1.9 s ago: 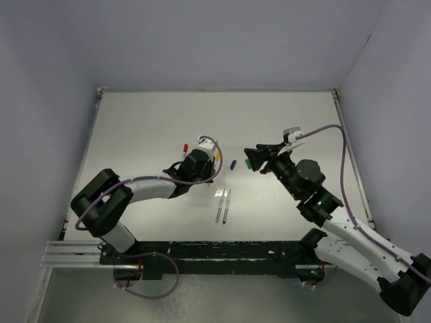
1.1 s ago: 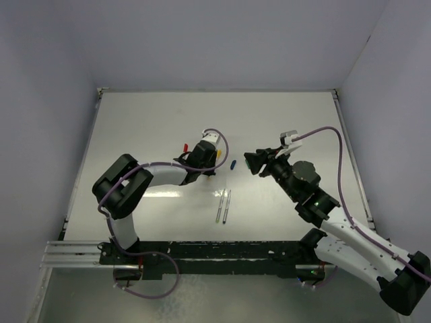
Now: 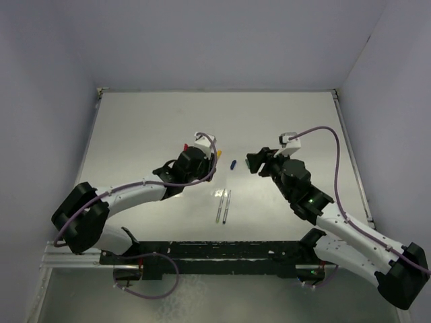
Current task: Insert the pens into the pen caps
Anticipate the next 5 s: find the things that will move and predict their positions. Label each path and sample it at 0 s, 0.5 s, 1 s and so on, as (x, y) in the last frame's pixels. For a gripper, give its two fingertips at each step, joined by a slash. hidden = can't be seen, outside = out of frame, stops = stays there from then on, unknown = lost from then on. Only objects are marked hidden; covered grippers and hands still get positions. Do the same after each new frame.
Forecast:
white pen with green end: (220, 206) (220, 206) (220, 206) hidden hidden hidden hidden hidden hidden hidden (212, 189)
robot's left gripper: (210, 167)/(216, 170) (215, 198)/(221, 202) (215, 202)/(222, 206) (216, 203)/(223, 207) (215, 205)/(221, 209) (211, 206)/(217, 210) (213, 205)/(217, 208) (218, 205)/(218, 205) (210, 203)/(210, 203) (208, 196)/(208, 196) (209, 194)/(209, 194)
robot's right gripper: (249, 154)/(263, 153) (257, 153)/(272, 155) (258, 153)/(273, 155) (257, 153)/(272, 155) (257, 154)/(271, 156) (257, 155)/(270, 156) (256, 154)/(270, 156) (257, 154)/(271, 156) (260, 149)/(272, 150) (252, 153)/(259, 153) (246, 159)/(254, 158)

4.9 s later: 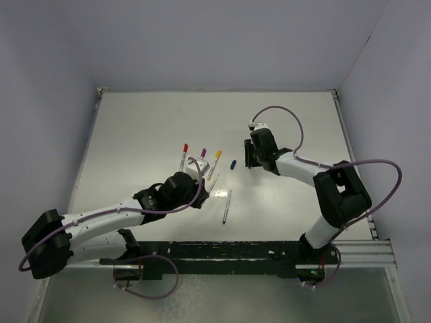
white pen with green end: (211, 189) (215, 190) (215, 190) (215, 190) (219, 187) (227, 179) (233, 169) stops
green pen cap: (248, 164) (248, 164) (248, 164) (250, 163) (249, 157) (248, 142) (249, 139) (244, 140) stops
robot's left gripper: (208, 194)/(208, 194) (213, 194)/(213, 194) (214, 194)/(214, 194) (214, 193)/(214, 193) (215, 192)/(215, 192) (228, 181)/(228, 181) (232, 173)/(232, 173) stops
robot's right gripper: (246, 160)/(254, 159) (245, 161)/(252, 160) (248, 162)/(254, 161) (250, 159)/(251, 159) (249, 155)/(249, 155) (247, 137)/(248, 137) (252, 133)/(252, 133) (247, 135)/(247, 135) stops

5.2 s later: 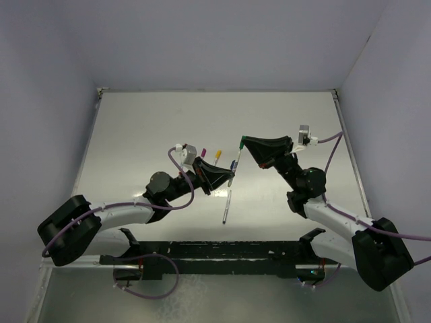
white pen with green end: (235, 167) (234, 167) (233, 166) (232, 164) (231, 161) (226, 160) (220, 159) (214, 172) (221, 167) (224, 164) (224, 165)
green pen cap: (242, 143) (241, 143) (238, 147) (235, 148) (233, 146) (229, 145) (224, 143) (220, 157) (226, 154) stops
robot's left gripper: (233, 172)/(233, 172) (233, 172)/(233, 172) (232, 169)/(232, 169) (231, 168)/(231, 168) (232, 164)/(232, 164) (227, 162)/(227, 162) (220, 163)/(220, 163) (213, 175)/(213, 175) (222, 168)/(222, 168) stops
robot's right gripper: (245, 137)/(245, 137) (243, 139)/(243, 138) (238, 144)/(238, 143) (234, 145)/(234, 145) (233, 144)/(233, 143) (227, 144)/(228, 143) (223, 141)/(226, 140) (237, 134)/(253, 126) (240, 141)/(261, 134) (244, 145)/(265, 139) (244, 148)/(265, 142)

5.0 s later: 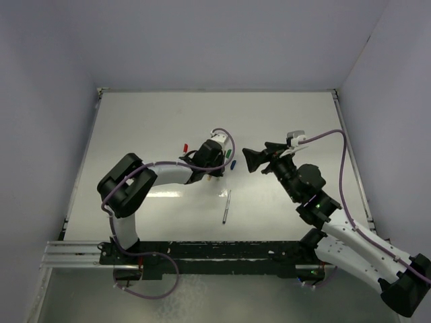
white pen with blue end: (227, 207) (227, 207) (227, 207) (227, 207) (227, 207) (219, 205) (216, 205) (216, 205) (221, 206) (244, 210) (268, 213)
robot's left gripper: (222, 169)/(223, 169) (221, 169)/(224, 170) (221, 160)/(226, 162) (225, 185)/(230, 188) (223, 200)/(229, 204) (223, 202)/(229, 207) (220, 196)/(227, 201) (210, 195)/(219, 200) (211, 199)/(220, 204) (216, 203)/(224, 208) (210, 197)/(219, 202)
robot's right gripper: (244, 148)/(265, 142) (244, 149)/(265, 143) (246, 148)/(267, 143) (256, 144)/(279, 147) (268, 142)/(290, 149) (269, 144)/(291, 152) (264, 147)/(286, 154) (262, 147)/(283, 154) (261, 148)/(282, 154) (260, 149)/(281, 155) (266, 177)/(285, 183)

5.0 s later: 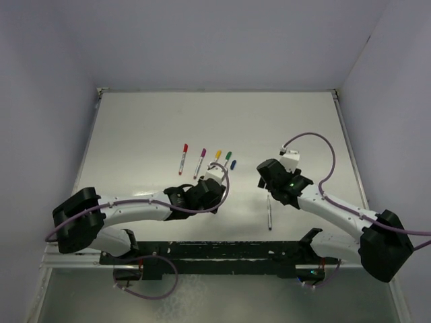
white pen with blue end: (269, 213) (284, 213) (278, 210) (271, 207) (268, 205) (249, 176) (230, 160) (224, 164) (221, 166) stops
robot's left gripper: (210, 196)/(219, 201) (204, 190)/(214, 194) (198, 187)/(208, 192) (198, 190)/(208, 195) (200, 192)/(209, 197) (206, 194)/(214, 199) (216, 186)/(224, 193) (218, 175)/(226, 181) (218, 174)/(226, 180) (221, 173)/(223, 175) (223, 174)/(224, 175)
robot's right gripper: (266, 179)/(284, 184) (266, 205)/(287, 212) (267, 209)/(280, 214) (265, 208)/(280, 213) (268, 204)/(268, 204) (250, 177)/(250, 177) (230, 160)/(230, 160) (222, 165)/(223, 165) (220, 167)/(220, 167) stops

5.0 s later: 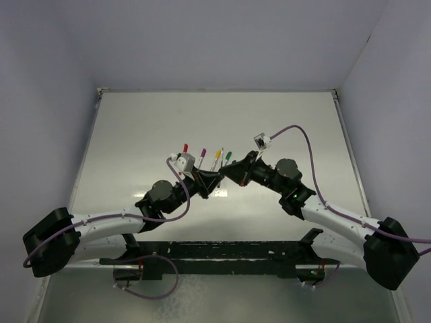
white pen with blue end: (221, 168) (209, 172) (201, 178) (200, 184) (200, 185) (201, 185) (201, 185) (202, 184) (203, 185) (213, 180) (226, 178)
blue pen cap: (233, 165) hidden (233, 165) hidden hidden hidden (234, 164) (236, 165) (234, 165) (237, 152) (240, 148)
robot's left gripper: (223, 174)/(223, 175) (211, 177)/(212, 178) (201, 185)/(202, 186) (198, 191)/(199, 192) (198, 192)/(199, 193) (198, 192)/(199, 193) (199, 192)/(200, 192) (200, 191)/(201, 192) (201, 192)/(202, 192) (209, 187)/(211, 187) (227, 184)/(228, 185)
robot's right gripper: (219, 169)/(220, 169) (222, 162)/(226, 159) (233, 160)/(238, 160) (230, 165)/(236, 165) (232, 162)/(240, 162) (233, 160)/(240, 161) (234, 161)/(239, 161) (235, 162)/(238, 162) (235, 162)/(236, 162) (237, 145)/(238, 145) (242, 142)/(242, 142)

